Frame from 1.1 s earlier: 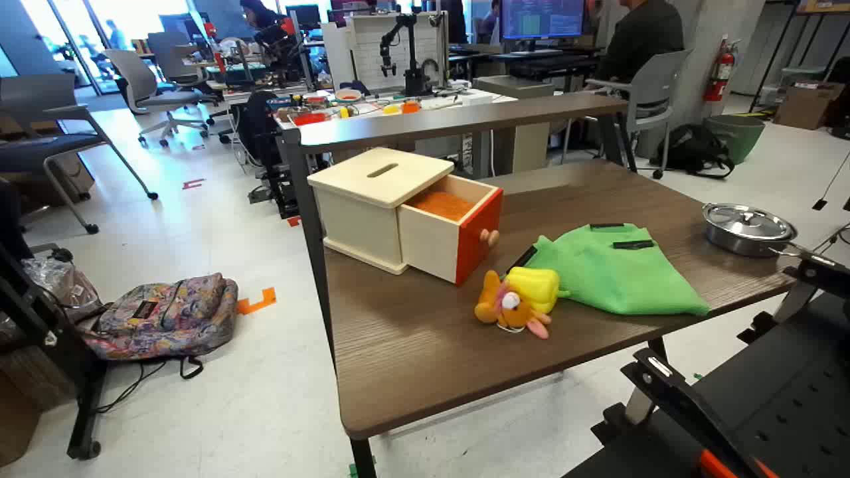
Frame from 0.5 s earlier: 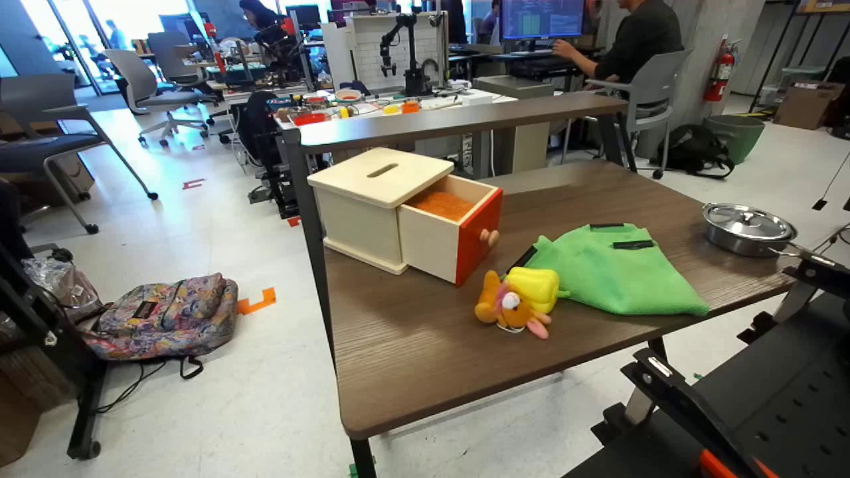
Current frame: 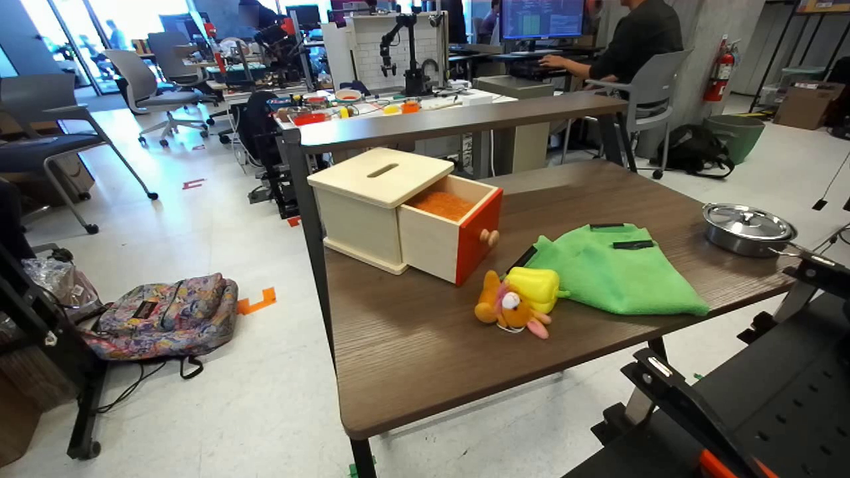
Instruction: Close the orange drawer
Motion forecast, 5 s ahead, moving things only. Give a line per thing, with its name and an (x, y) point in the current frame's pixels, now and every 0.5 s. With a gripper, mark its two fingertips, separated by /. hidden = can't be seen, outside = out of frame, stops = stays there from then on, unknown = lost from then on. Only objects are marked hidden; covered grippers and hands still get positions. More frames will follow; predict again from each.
gripper: outside outside (617, 93)/(564, 94) (590, 166)/(548, 187) (565, 205)/(531, 233) (529, 215)/(501, 246) (525, 217)/(498, 248) (517, 224)/(491, 252) (503, 240)/(492, 252) (496, 239)/(487, 248) (482, 229)/(473, 236)

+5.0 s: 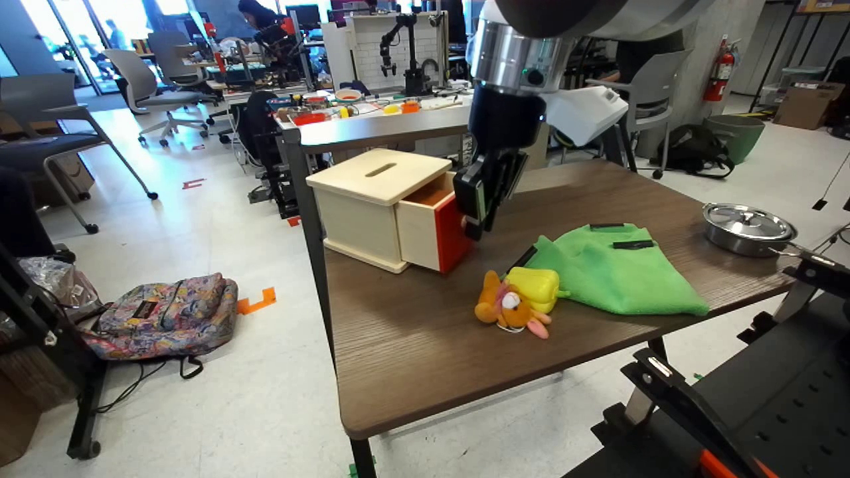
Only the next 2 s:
gripper: (482, 229)/(473, 236) (476, 227)/(466, 234) (459, 223)/(449, 230) (444, 220)/(434, 226) (440, 206)/(422, 216)

